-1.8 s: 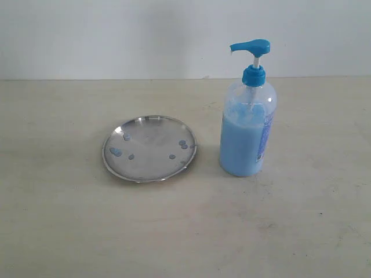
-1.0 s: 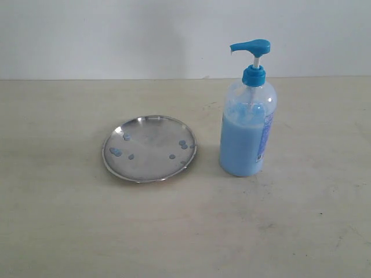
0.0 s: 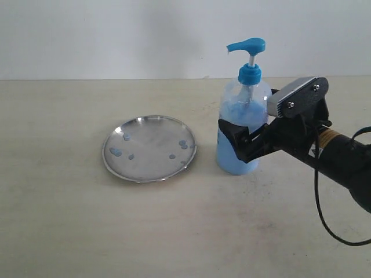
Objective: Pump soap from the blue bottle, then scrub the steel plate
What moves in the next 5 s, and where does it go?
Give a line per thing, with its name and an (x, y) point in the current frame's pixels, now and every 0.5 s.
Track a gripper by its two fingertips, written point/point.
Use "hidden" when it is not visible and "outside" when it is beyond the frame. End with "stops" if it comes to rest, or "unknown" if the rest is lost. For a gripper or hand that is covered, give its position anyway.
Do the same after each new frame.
blue soap pump bottle: (243, 116) (243, 116) (245, 114) (249, 111) (246, 107) (233, 104) (228, 104) (221, 100) (214, 98) (211, 97) (210, 97)
robot's left gripper: outside outside outside outside outside outside outside outside outside (123, 16)/(125, 17) outside
robot's right gripper: (220, 122)/(262, 94) (212, 121)/(251, 97) (219, 121)/(248, 106) (219, 120)/(248, 106) (226, 112)/(256, 102) (205, 111)/(234, 99) (204, 113)/(234, 99) (200, 109)/(227, 90) (192, 110)/(219, 91) (190, 109)/(217, 89) (190, 110)/(216, 89)

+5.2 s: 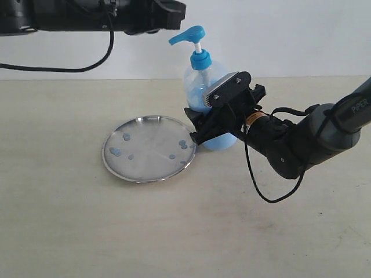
robot's left gripper: (182, 12)/(184, 12) (189, 20)/(191, 21) (196, 27)/(197, 28) (197, 30)/(199, 30) (202, 36)/(203, 36) outside outside outside outside outside outside
robot's right gripper: (190, 110)/(216, 90) (190, 110)/(216, 90) (190, 109)/(216, 90) (190, 109)/(217, 90) (191, 109)/(218, 90) (192, 107)/(220, 93) (191, 107)/(219, 95) (191, 107)/(219, 95) (187, 117)/(224, 101) (201, 93)/(243, 73) (299, 46)/(300, 46)

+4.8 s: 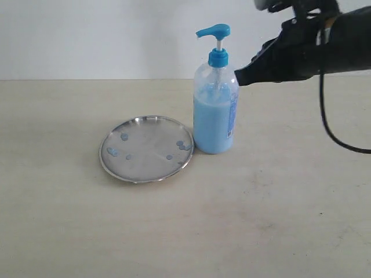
robot's left gripper: outside outside outside outside (145, 116)/(147, 116) (96, 193)/(98, 194) (131, 126)/(133, 126) (132, 118)/(133, 119) (165, 81)/(167, 82) (156, 123)/(157, 124) (140, 134)/(141, 135)
robot's right gripper: (255, 60)/(257, 59) outside outside outside stops

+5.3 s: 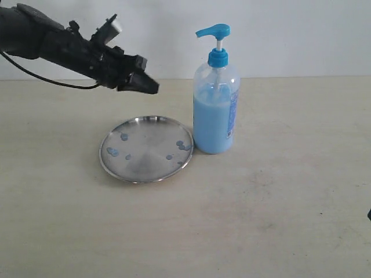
robot's left gripper: (160, 88)/(161, 88) (143, 109)/(145, 109) (127, 123)/(129, 122) (143, 111)/(145, 111) outside outside outside outside outside outside outside

